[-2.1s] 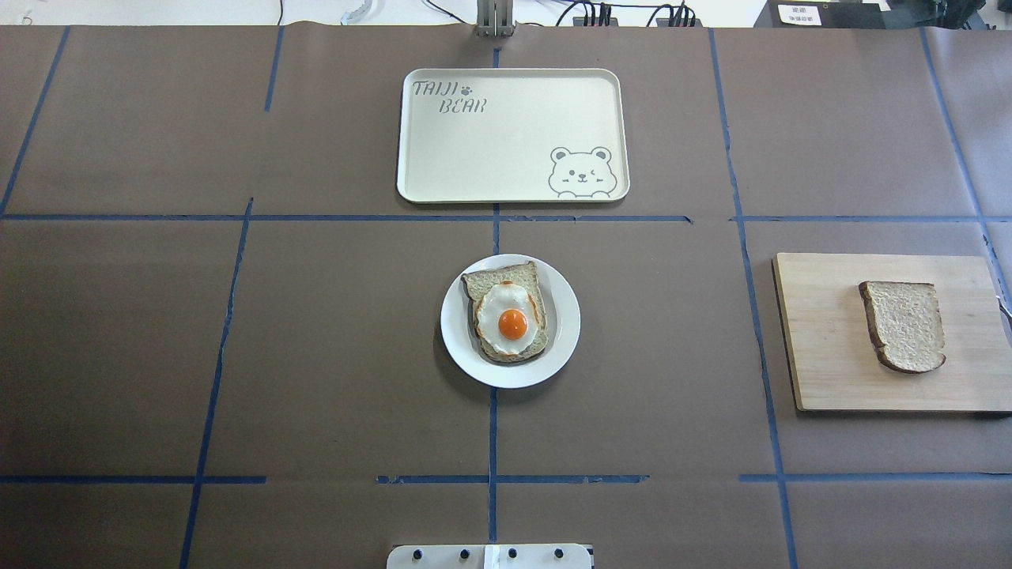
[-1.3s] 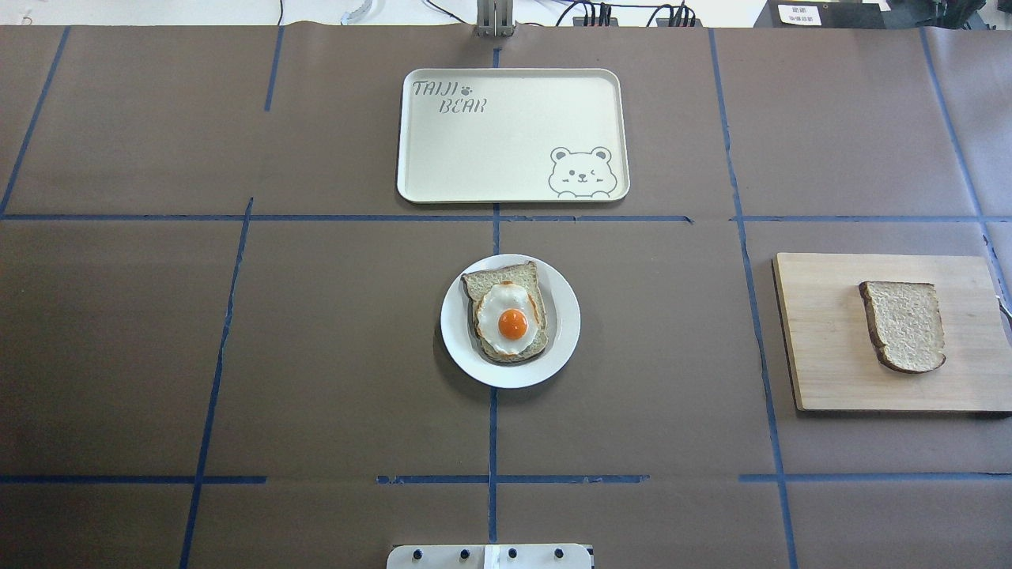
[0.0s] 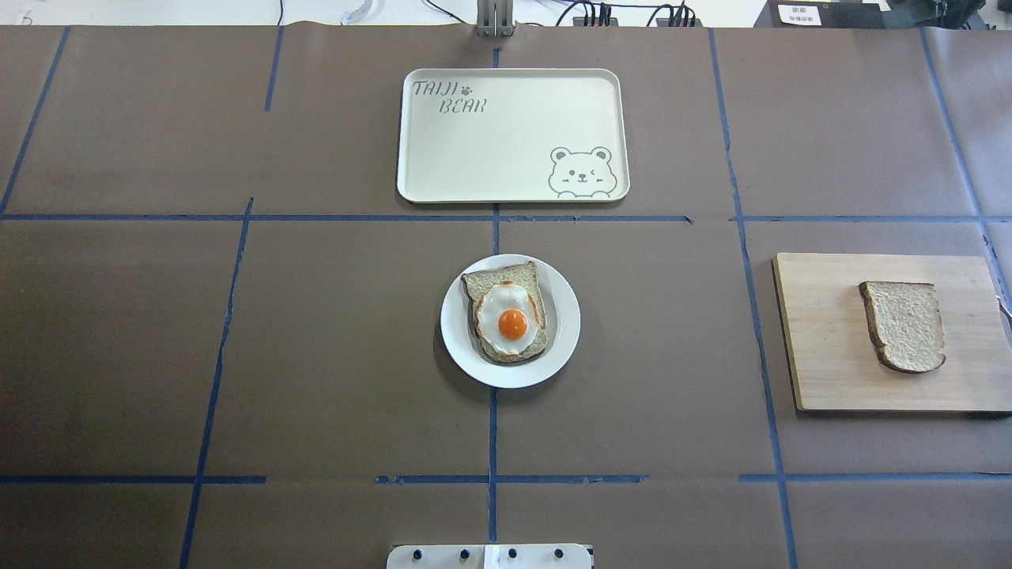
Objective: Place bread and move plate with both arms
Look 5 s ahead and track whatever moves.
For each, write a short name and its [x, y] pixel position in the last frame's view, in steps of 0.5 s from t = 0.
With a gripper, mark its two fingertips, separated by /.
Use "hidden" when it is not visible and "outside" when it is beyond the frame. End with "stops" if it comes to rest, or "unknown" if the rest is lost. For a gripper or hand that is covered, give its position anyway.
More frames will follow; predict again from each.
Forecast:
robot's right gripper: outside outside [1002, 231]/outside [945, 277]/[1001, 285] [935, 312]/[992, 319] [922, 320]/[977, 324] [916, 318]/[964, 321] [918, 319]/[965, 321] [922, 324]/[969, 327] [922, 328]/[966, 330] [928, 329]/[947, 330]

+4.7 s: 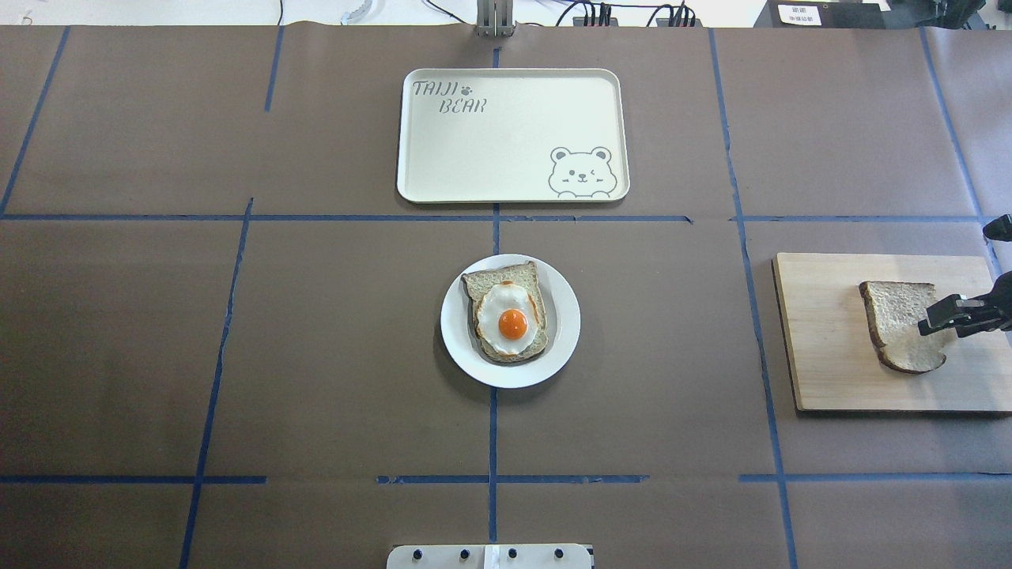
plain bread slice: [903, 326] [909, 327] [906, 326] [833, 280] [759, 234] [670, 242] [575, 271] [496, 296] [506, 299] [505, 306] [503, 307]
robot's right gripper: [923, 328]/[958, 330] [932, 330]/[943, 330] [936, 328]/[939, 328] [932, 314]/[935, 315] [838, 242]/[840, 243] [616, 228]/[619, 229] [521, 273]/[523, 274] [523, 300]/[526, 301] [533, 303]/[535, 304] [533, 309]/[536, 309] [528, 301]/[550, 306]

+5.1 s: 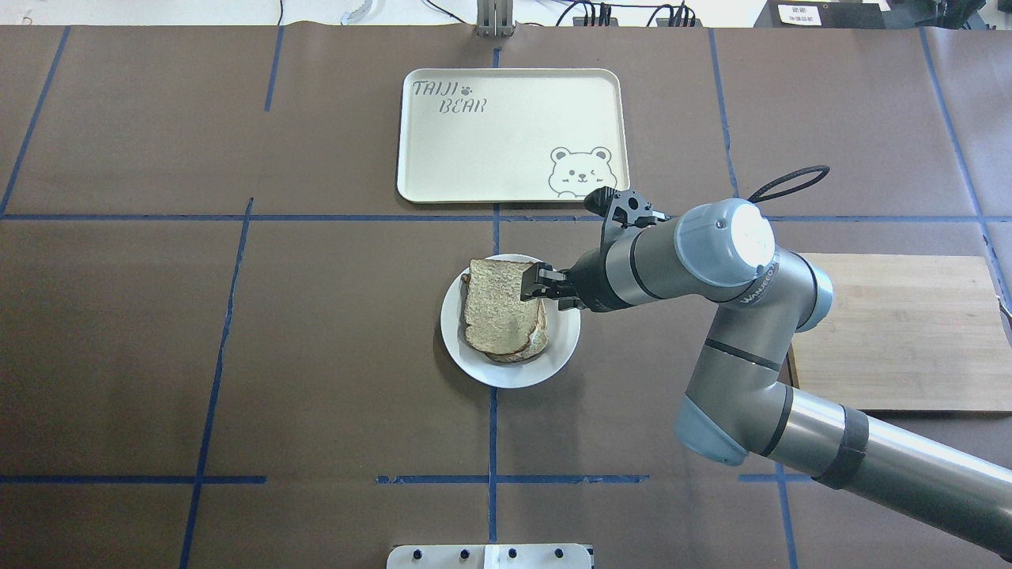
plain bread slice: [503, 307] [503, 307] [503, 307] [503, 307] [503, 307] [503, 307] [503, 307] [503, 307] [504, 307] [516, 303] [524, 298]
robot's left gripper: outside outside/[41, 206] [178, 215]/[231, 208] [311, 244]/[359, 228] [383, 270]/[424, 247] [411, 306]/[446, 289] [428, 318]/[457, 304] [438, 324]/[462, 313] [449, 326]/[467, 318] [456, 323]/[465, 320] [465, 318]/[469, 317]
robot's right gripper: [527, 292]/[559, 300] [564, 224]/[618, 245] [657, 154]/[718, 164] [759, 157]/[826, 139] [793, 156]/[860, 138] [803, 148]/[870, 133] stops

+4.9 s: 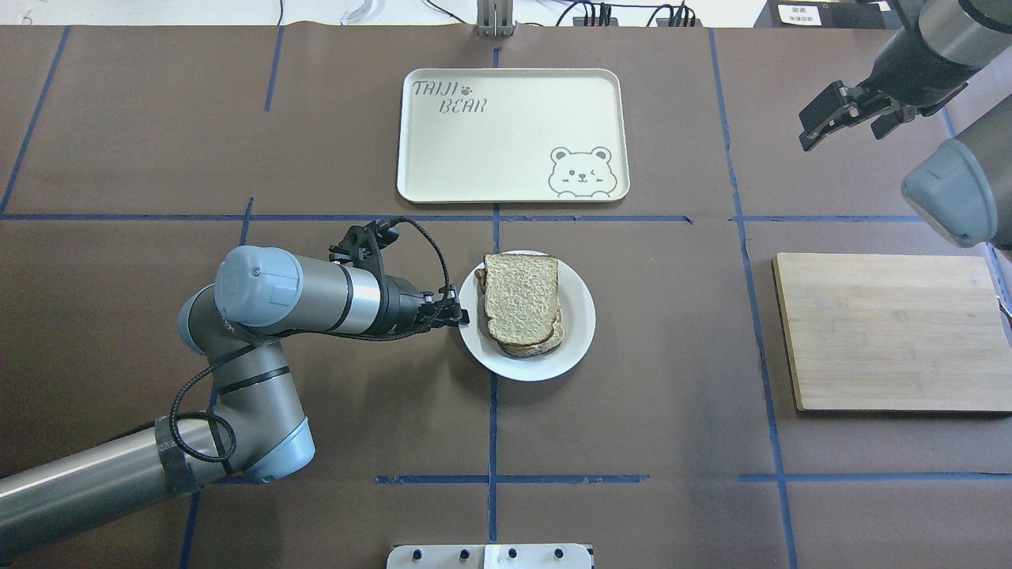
plain bread slice: [520, 299] [534, 295] [546, 289] [554, 270] [557, 212] [551, 166] [541, 138] [528, 123] [519, 112] stops
white round plate: [527, 316] [535, 315] [544, 313] [553, 292] [564, 237] [562, 188] [553, 158] [537, 141] [527, 130] stops
bread slice with fried egg: [522, 307] [532, 305] [541, 302] [550, 283] [557, 226] [552, 180] [543, 151] [530, 135] [521, 123] stops
robot's left gripper: [462, 320]/[466, 318] [475, 314]/[477, 313] [488, 309]/[490, 308] [494, 296]/[496, 295] [502, 252]/[503, 250] [521, 204]/[522, 202] [507, 183]/[507, 181] [494, 158]/[495, 156] [495, 159]/[496, 157] [496, 160]/[502, 146] [483, 152]/[503, 117]
robot's right gripper: [806, 145]/[872, 133] [808, 143]/[874, 131] [808, 144]/[874, 133] [810, 141]/[877, 130] [823, 135]/[891, 125] [831, 133]/[899, 123] [832, 133]/[900, 124] [832, 134]/[900, 125] [834, 137]/[902, 128] [838, 141]/[905, 132] [839, 144]/[907, 135]

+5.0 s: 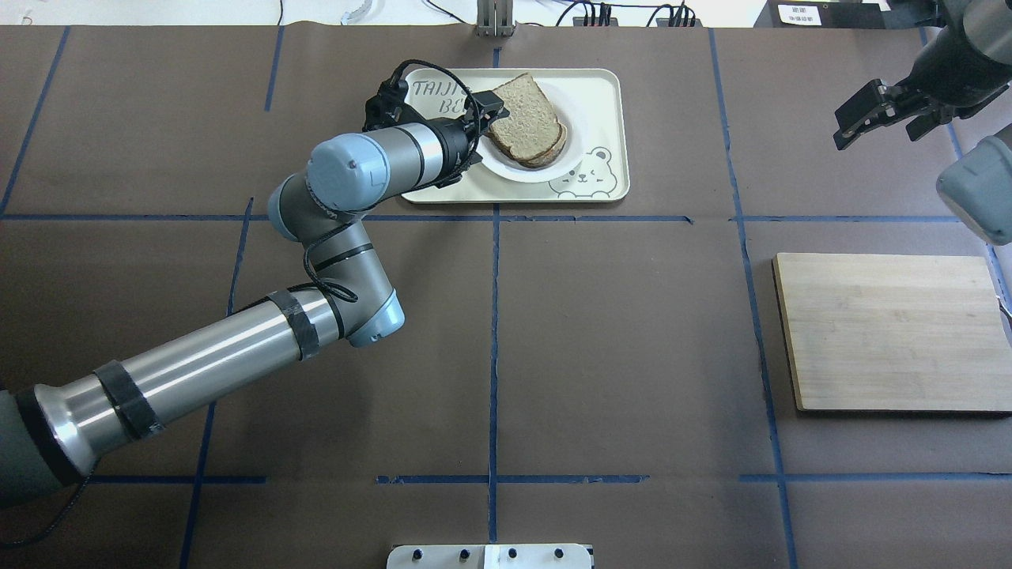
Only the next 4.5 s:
robot's left gripper: [483, 152]/[503, 117] [420, 151]/[461, 114] [283, 148]/[341, 132] [106, 146]/[170, 150] outside outside outside outside outside outside
robot's right gripper: [839, 144]/[907, 135] [839, 144]/[907, 135] [879, 159]/[946, 145] outside outside outside outside outside outside outside

